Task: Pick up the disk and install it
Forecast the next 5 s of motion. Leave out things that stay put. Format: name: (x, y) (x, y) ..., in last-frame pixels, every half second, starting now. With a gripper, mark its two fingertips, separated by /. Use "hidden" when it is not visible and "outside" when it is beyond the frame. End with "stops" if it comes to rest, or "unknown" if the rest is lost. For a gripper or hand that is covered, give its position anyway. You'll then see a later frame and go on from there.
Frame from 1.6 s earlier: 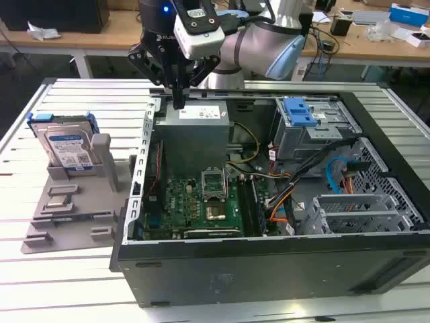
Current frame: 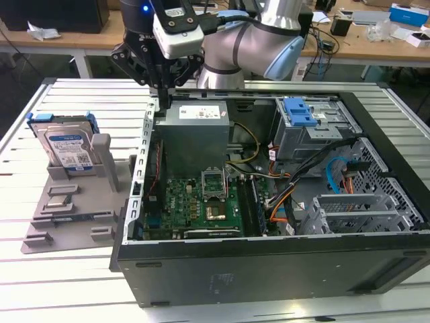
gripper: (166, 107)/(165, 107) (156, 107)/(156, 107) (151, 107)/(150, 107) (145, 107)/(144, 107) (142, 107)/(141, 107) (137, 107)/(137, 107) (133, 107)/(133, 107) (127, 107)/(126, 107) (122, 107)/(121, 107) (117, 107)/(116, 107) (111, 107)/(111, 107)

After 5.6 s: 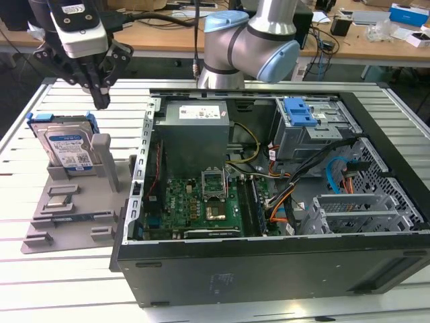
gripper: (104, 107)/(104, 107) (99, 107)/(98, 107) (93, 107)/(92, 107) (87, 107)/(86, 107) (82, 107)/(82, 107) (79, 107)/(79, 107) (77, 107)/(76, 107) (74, 107)/(73, 107) (68, 107)/(68, 107) (63, 107)/(63, 107) (53, 107)/(53, 107)

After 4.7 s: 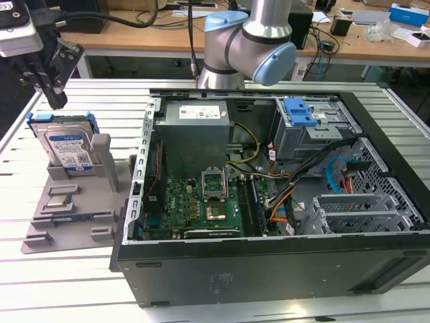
gripper: (60, 107)/(59, 107) (50, 107)/(50, 107) (42, 107)/(42, 107) (33, 107)/(32, 107) (25, 107)/(25, 107) (22, 107)/(22, 107) stops

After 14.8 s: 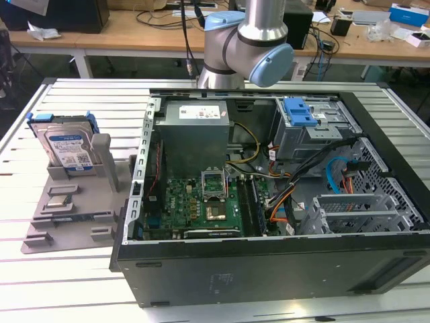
gripper: (11, 108)/(11, 109) (11, 109)/(11, 109) (11, 109)/(11, 109) (11, 109)/(11, 109) (11, 109)/(11, 109) (11, 108)/(11, 109) (12, 108)/(12, 109) (12, 108)/(12, 109) (12, 108)/(11, 109) (15, 103)/(8, 114) (16, 99)/(5, 117)

